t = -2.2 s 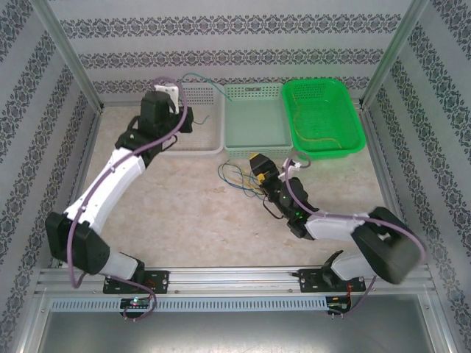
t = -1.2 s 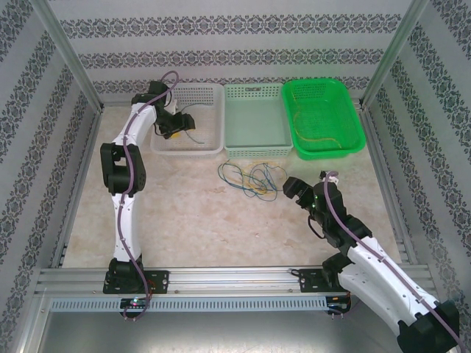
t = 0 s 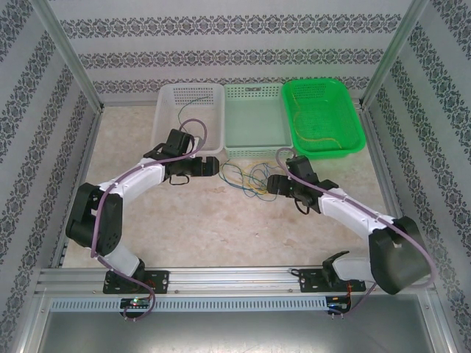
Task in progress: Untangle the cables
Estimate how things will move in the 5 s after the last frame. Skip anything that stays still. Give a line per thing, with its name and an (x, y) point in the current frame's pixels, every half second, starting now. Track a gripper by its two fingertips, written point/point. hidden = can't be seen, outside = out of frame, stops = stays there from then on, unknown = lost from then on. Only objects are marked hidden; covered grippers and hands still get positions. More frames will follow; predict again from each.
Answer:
blue cable: (263, 177) (263, 177) (263, 177) (263, 176) (266, 168) (270, 157) (271, 156) (270, 154) (268, 153) (267, 152) (266, 138)
robot's left gripper: (194, 169)/(216, 168) (198, 171)/(219, 170) (199, 170)/(219, 169) (199, 171)/(219, 169) (205, 173)/(226, 173) (218, 168)/(239, 171) (212, 157)/(235, 161) (225, 154)/(245, 157) (246, 152)/(262, 158) (257, 146)/(266, 149) (251, 130)/(255, 132)
robot's right gripper: (272, 183)/(293, 186) (267, 180)/(283, 181) (271, 180)/(282, 180) (279, 178)/(280, 178) (283, 164)/(284, 164) (290, 146)/(290, 146) (288, 140)/(289, 140) (282, 143)/(282, 143) (277, 134)/(278, 134) (274, 135)/(274, 135) (290, 136)/(291, 136)

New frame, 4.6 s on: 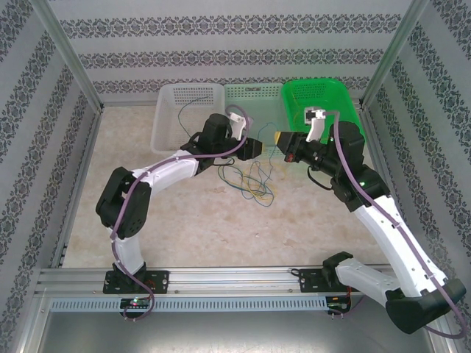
blue cable: (266, 152) (266, 135) (266, 118) (273, 109) (268, 100) (255, 117) (252, 129) stops
robot's left gripper: (258, 144)/(264, 146) (249, 126)/(254, 128) (245, 124)/(257, 130) (228, 139)/(248, 146) (208, 146)/(232, 153) (194, 153)/(219, 158) (194, 162)/(219, 166) (207, 175)/(226, 177) (217, 172)/(229, 173) (223, 170)/(230, 170) (225, 171)/(226, 171)
robot's right gripper: (276, 134)/(277, 134) (291, 139)/(292, 139) (293, 114)/(294, 114) (290, 80)/(290, 80) (281, 71)/(281, 71) (265, 88)/(266, 89) (255, 100)/(271, 109) (257, 147)/(271, 150) (260, 171)/(274, 174) stops

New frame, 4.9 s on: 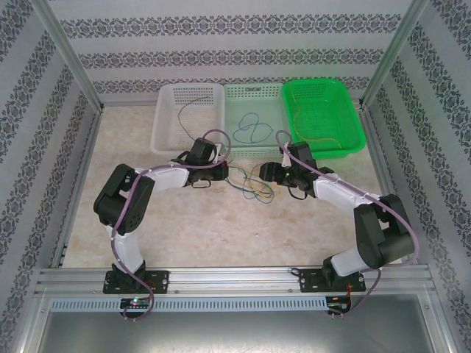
yellow cable: (251, 182) (247, 176) (242, 169) (239, 163) (233, 158) (232, 156) (234, 156) (235, 155) (233, 154) (233, 157) (236, 161)
blue cable: (252, 188) (251, 188) (250, 189) (251, 189) (249, 187) (245, 186) (242, 186) (241, 185) (243, 182) stops
robot's left gripper: (226, 172)/(227, 172) (225, 161)/(226, 162) (217, 158)/(217, 158) (203, 150)/(204, 150) (197, 145)/(197, 146) (204, 147)/(205, 147) (209, 147)/(209, 147) (209, 147)/(209, 147) (201, 141)/(202, 141) (202, 151)/(202, 151) (205, 159)/(205, 159)
robot's right gripper: (262, 172)/(276, 176) (259, 181)/(273, 184) (264, 187)/(268, 188) (269, 192)/(273, 193) (274, 192)/(280, 194) (276, 181)/(287, 183) (262, 196)/(275, 197) (259, 191)/(262, 191) (265, 192)/(266, 192) (259, 192)/(259, 192) (262, 180)/(262, 180)

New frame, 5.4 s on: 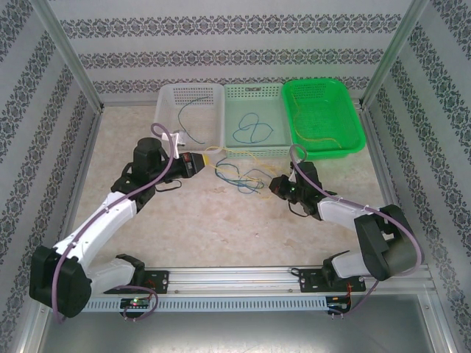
yellow cable: (238, 163) (235, 158) (236, 157) (237, 157) (237, 164) (237, 174) (238, 185) (232, 188) (235, 182) stops
yellow cable: (263, 179) (261, 182) (260, 181) (260, 181) (259, 182) (258, 183) (256, 185) (255, 185) stops
robot's left gripper: (207, 159)/(208, 159) (207, 152)/(207, 152) (209, 151)/(209, 151) (210, 151)/(210, 151) (211, 152)/(211, 152) (208, 150)/(209, 149) (202, 150)/(204, 149) (193, 149)/(199, 147) (186, 156)/(203, 152) (216, 159)/(226, 157) (242, 169)/(249, 171)
robot's right gripper: (270, 184)/(271, 185) (264, 189)/(276, 192) (265, 187)/(282, 186) (261, 181)/(281, 177) (256, 170)/(271, 166) (260, 173)/(261, 173) (255, 195)/(256, 195) (254, 201)/(255, 201) (256, 188)/(256, 188) (260, 186)/(260, 186) (260, 186)/(260, 186)

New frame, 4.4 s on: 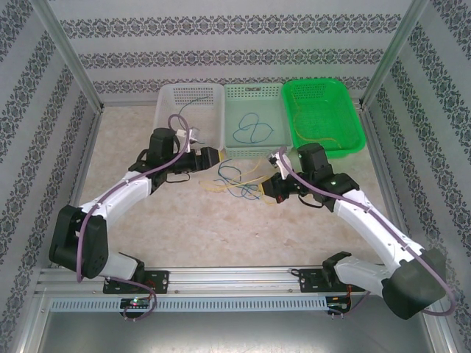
yellow cable: (237, 184) (238, 184) (239, 184) (230, 183) (213, 174) (234, 169) (278, 167) (299, 139) (319, 111) (329, 101) (316, 114)
yellow cable: (255, 182) (255, 182) (255, 182) (255, 184) (255, 187) (256, 188) (259, 188) (270, 186) (282, 184) (288, 183) (288, 183)
blue cable: (241, 188) (242, 189) (242, 189) (243, 188) (243, 188) (246, 189) (252, 189) (256, 190) (260, 190) stops
green cable: (235, 177) (235, 177) (235, 177) (235, 177) (235, 177) (237, 177) (239, 177) (247, 177) (255, 177) (260, 177) (260, 177)
robot's left gripper: (211, 160)/(222, 157) (237, 166)/(244, 167) (250, 175)/(255, 176) (221, 152)/(222, 152) (173, 124)/(173, 124) (141, 131)/(142, 131) (137, 139)/(158, 126) (138, 138)/(160, 126) (138, 139)/(160, 127) (140, 141)/(162, 130) (141, 148)/(163, 137)
robot's right gripper: (260, 186)/(260, 186) (260, 186)/(260, 186) (260, 186)/(260, 186) (262, 192)/(262, 192) (263, 204)/(264, 204) (255, 202)/(256, 201) (272, 168)/(273, 168) (315, 121)/(315, 121) (324, 113)/(324, 113) (327, 115)/(327, 115) (322, 130)/(322, 130)

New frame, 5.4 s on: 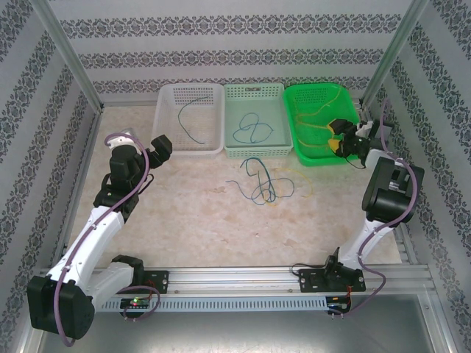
yellow cable: (288, 183) (288, 183) (288, 183) (288, 183) (283, 181) (276, 176) (274, 174) (276, 178) (277, 178) (276, 175) (275, 180)
blue cable: (263, 190) (263, 190) (263, 190) (263, 190) (261, 191) (255, 197) (260, 196) (266, 195) stops
robot's left gripper: (142, 150)/(164, 138) (147, 152)/(168, 140) (188, 163)/(211, 161) (188, 164)/(211, 162) (187, 164)/(211, 162) (198, 166)/(220, 165) (217, 166)/(237, 168) (246, 176)/(257, 180) (254, 189)/(266, 194) (256, 190)/(266, 196) (260, 191)/(261, 191)
robot's right gripper: (328, 126)/(329, 140) (328, 117)/(331, 132) (290, 162)/(301, 169) (274, 188)/(287, 191) (276, 184)/(277, 184) (276, 178)/(276, 178) (277, 169)/(278, 169) (280, 175)/(281, 175) stops

